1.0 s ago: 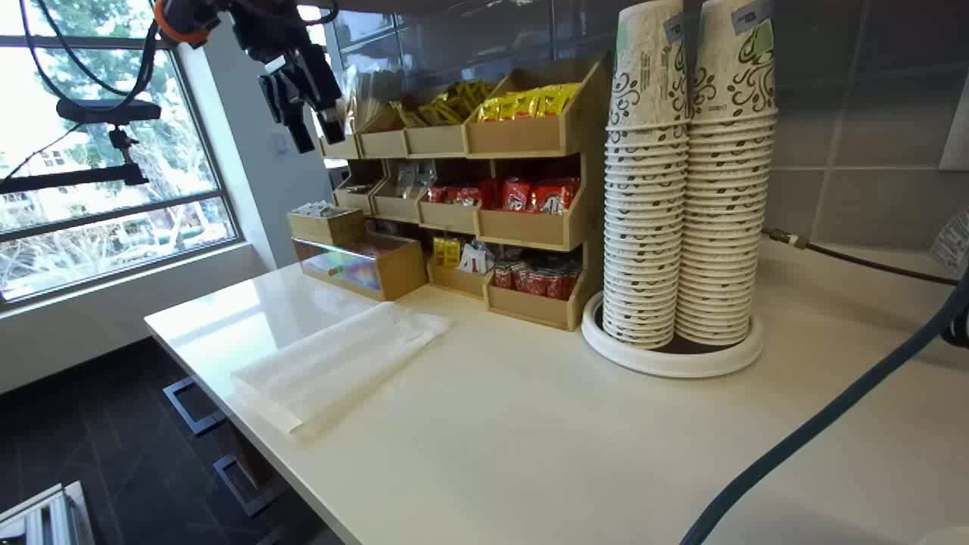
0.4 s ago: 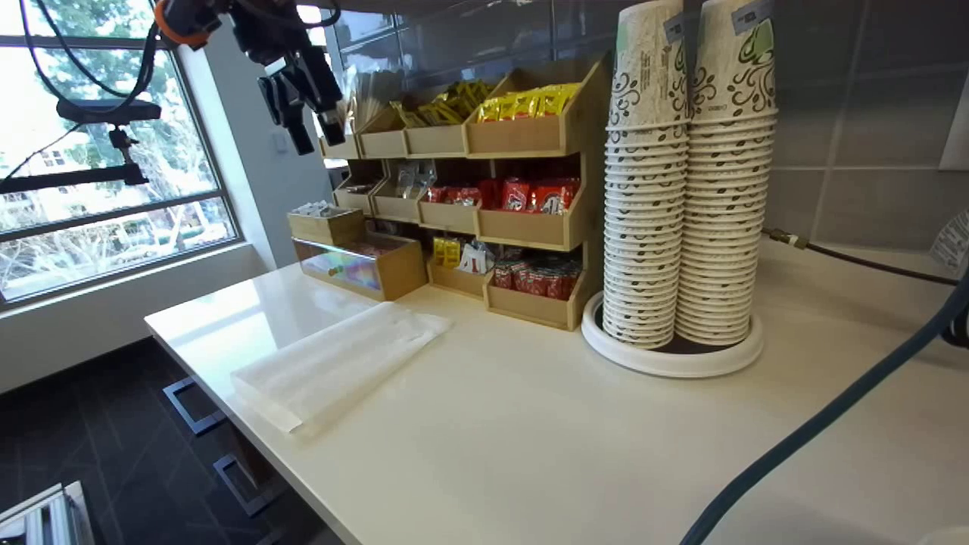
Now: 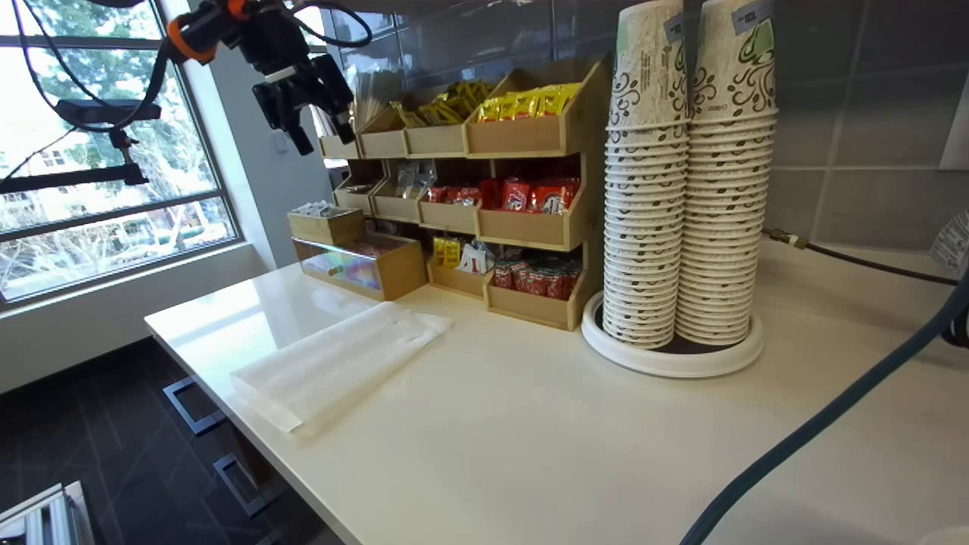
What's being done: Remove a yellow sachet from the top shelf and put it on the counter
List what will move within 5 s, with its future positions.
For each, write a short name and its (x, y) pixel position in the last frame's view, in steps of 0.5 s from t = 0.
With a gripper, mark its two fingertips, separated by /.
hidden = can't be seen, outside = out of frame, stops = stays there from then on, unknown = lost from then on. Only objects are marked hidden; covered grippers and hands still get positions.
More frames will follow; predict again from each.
yellow stick sachet: (419, 124) (419, 124) (419, 124) (419, 124) (419, 124) (419, 124) (419, 124) (419, 124) (422, 115) (426, 95) (412, 93)
gripper: (350, 142)/(312, 154) (365, 126)/(318, 141) (365, 126)/(318, 141) (379, 110)/(334, 132) (391, 103)/(349, 131) (399, 97)/(359, 128) (401, 107)/(379, 127) (399, 113)/(397, 115) (405, 97)/(404, 97) (405, 65)/(404, 65) (397, 67)/(396, 68)

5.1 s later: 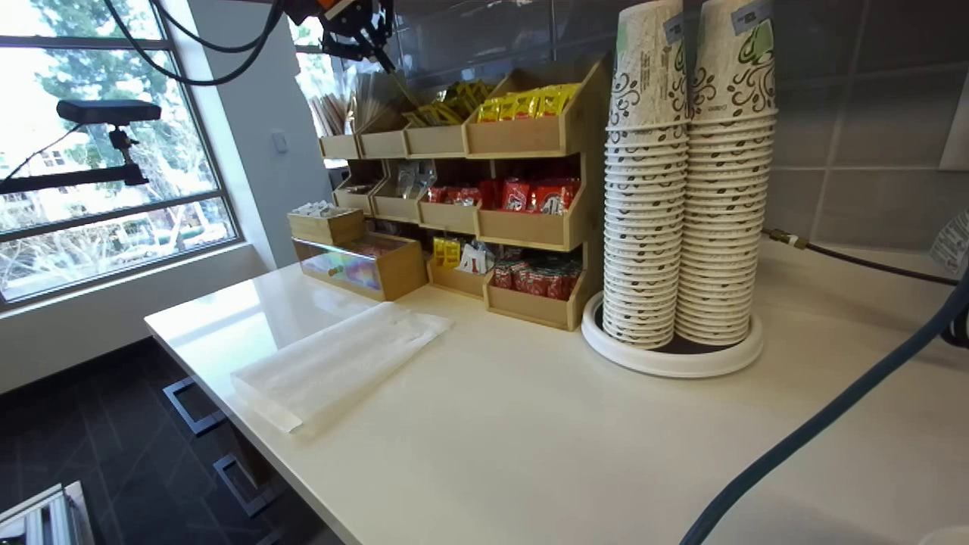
yellow stick sachet: (407, 94) (400, 92) (374, 117) (347, 144) (333, 186) (353, 258) (367, 277) (381, 297) (411, 337) (445, 383) (445, 383)
gripper: (392, 69)/(392, 69) (386, 67)/(385, 67) (366, 6)/(366, 6) (340, 55)/(339, 55) (326, 156)/(325, 156) (349, 234)/(348, 234) (360, 270)/(360, 270) (378, 279)/(351, 283) (393, 263)/(331, 272) (384, 246)/(319, 251) (394, 224)/(329, 232)

